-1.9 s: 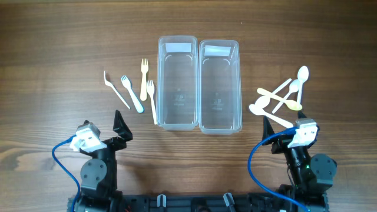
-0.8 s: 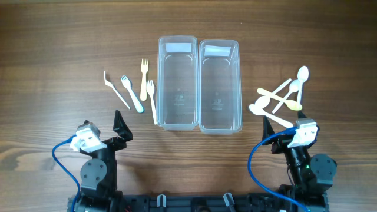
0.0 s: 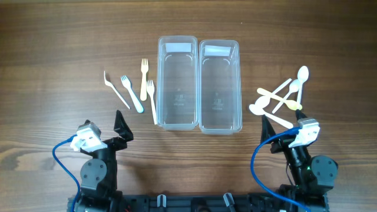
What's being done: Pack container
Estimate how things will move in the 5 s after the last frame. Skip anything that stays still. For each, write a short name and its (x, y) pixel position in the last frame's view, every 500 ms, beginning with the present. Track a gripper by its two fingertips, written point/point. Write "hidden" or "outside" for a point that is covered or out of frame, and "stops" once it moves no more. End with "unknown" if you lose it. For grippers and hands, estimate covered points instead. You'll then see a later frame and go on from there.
white plastic spoon: (272, 94) (272, 94) (272, 94) (272, 94) (272, 94) (272, 94) (261, 82) (250, 70) (234, 80) (217, 95) (217, 95)
robot's left gripper: (89, 121)/(118, 111) (81, 111)/(114, 100) (91, 89)/(125, 81) (98, 93)/(130, 86) stops
robot's right gripper: (264, 115)/(295, 110) (272, 91)/(303, 90) (270, 62)/(296, 68) (273, 69)/(293, 80) (273, 78)/(286, 90) (278, 85)/(283, 89) (284, 91)/(284, 91) (259, 48)/(260, 48) (220, 70)/(221, 70) (242, 47)/(258, 47) (269, 66)/(281, 64)

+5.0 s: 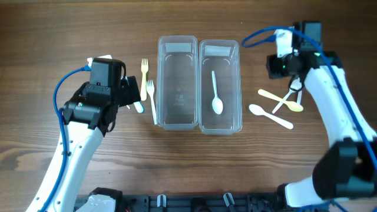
yellow plastic spoon: (283, 101) (283, 101) (283, 101) (280, 102) (290, 89) (240, 67) (220, 89) (219, 95) stops
robot's right gripper: (269, 66)/(281, 64) (268, 88)/(278, 79) (272, 97)/(281, 89) (275, 98)/(276, 97) (286, 78)/(288, 77) (238, 61)/(240, 60) (213, 70)/(233, 69) (269, 57)/(293, 51) (264, 99)/(271, 93) (264, 107)/(272, 98) (263, 115)/(272, 107)

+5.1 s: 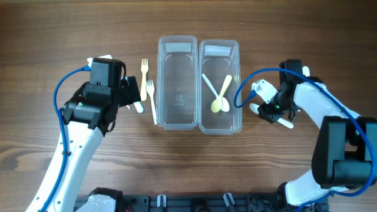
yellow plastic spoon: (221, 95) (221, 95) (221, 95) (221, 95) (219, 93) (218, 90) stops
white spoon with wide handle: (270, 115) (254, 106) (239, 97) (223, 88) (220, 93) (218, 97) (216, 101) stops
white plastic spoon: hidden hidden hidden (289, 95) (289, 95) (289, 95) (289, 95) (289, 95) (287, 93) (271, 79) (234, 60)
white plastic spoon: (302, 85) (302, 85) (302, 85) (302, 85) (302, 85) (302, 85) (302, 85) (302, 85) (304, 86) (310, 88) hidden
robot's right gripper: (262, 116)/(270, 109) (269, 107)/(270, 106) (251, 53)/(252, 53) (221, 82)/(223, 82) (254, 41)/(277, 43) (290, 70)/(302, 77) (283, 89)/(294, 96) (282, 98)/(292, 105) (286, 101)/(288, 102) (269, 77)/(269, 77) (229, 74)/(230, 74)

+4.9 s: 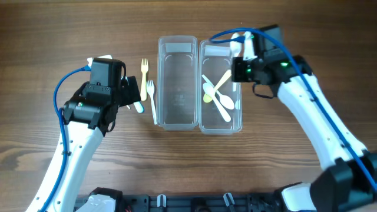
white plastic spoon: (236, 58) (228, 69) (223, 75) stops
white plastic spoon: hidden hidden (310, 88) (310, 88) (309, 88) (303, 84) (269, 59) (217, 73) (214, 81) stops
robot's left gripper: (98, 93)/(130, 86) (98, 93)/(130, 86) (98, 93)/(130, 86) (98, 93)/(130, 86) (98, 93)/(130, 86) (98, 93)/(130, 86) (98, 93)/(130, 86) (98, 93)/(130, 86) (98, 93)/(130, 86) (110, 92)/(139, 83) (101, 102)/(117, 86)
robot's right gripper: (234, 69)/(235, 69) (227, 70)/(242, 69) (335, 55)/(359, 61) (319, 83)/(335, 83) (304, 92)/(316, 92) (306, 91)/(306, 91) (267, 54)/(268, 54) (214, 84)/(217, 83) (224, 56)/(253, 54) (302, 57)/(330, 73) (290, 66)/(315, 83)

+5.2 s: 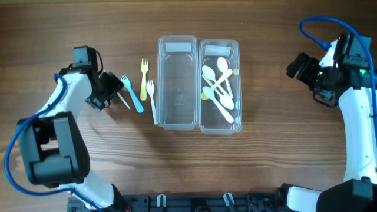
white plastic fork: (115, 90) (115, 90) (115, 90) (113, 93) (117, 84) (147, 71) (188, 87) (175, 92) stops
robot's left gripper: (105, 103)/(120, 88) (104, 98)/(118, 85) (107, 96)/(118, 88) (109, 97)/(115, 93) (114, 102)/(114, 101) (166, 62)/(166, 62) (169, 79)/(196, 82) (123, 67)/(150, 62) (121, 92)/(140, 85) (131, 90)/(135, 89) (130, 95)/(130, 94)

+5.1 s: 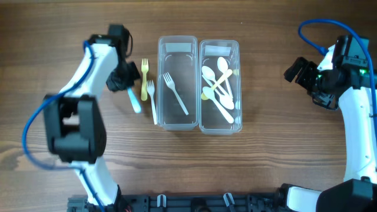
white plastic spoon: (220, 94) (220, 94) (220, 94) (220, 94) (223, 95) (236, 96) stops
yellow plastic spoon: (216, 85) (216, 85) (216, 85) (216, 85) (219, 86) (232, 87) stops
white spoon with wide handle: (217, 104) (217, 104) (217, 104) (217, 104) (220, 104) (234, 105) stops
white plastic spoon: (224, 75) (224, 75) (224, 75) (224, 75) (227, 75) (239, 74) stops
white plastic spoon: (214, 81) (214, 81) (214, 81) (214, 81) (217, 81) (229, 81) stops
white plastic fork: (175, 92) (175, 92) (175, 92) (176, 92) (178, 92) (190, 93) stops
blue plastic fork: (131, 92) (160, 74) (178, 82) (178, 86) (181, 86) (193, 88) stops
white plastic fork: (152, 100) (152, 100) (152, 100) (152, 100) (152, 100) (152, 100) (152, 100) (153, 100) (160, 99) (178, 97) (196, 95)
clear plastic container: (178, 83) (178, 83) (178, 83) (178, 83) (181, 83) (194, 84) stops
clear plastic container: (220, 87) (220, 87) (220, 87) (220, 87) (223, 87) (237, 89) stops
robot's left gripper: (128, 86)/(129, 86) (167, 56)/(168, 56) (157, 71)/(186, 72) (133, 62)/(133, 62) (156, 77)/(156, 77) (159, 81)/(161, 81) (148, 86)/(156, 85) (151, 98)/(160, 97) (154, 100)/(155, 100) (160, 57)/(160, 57) (193, 74)/(201, 76)

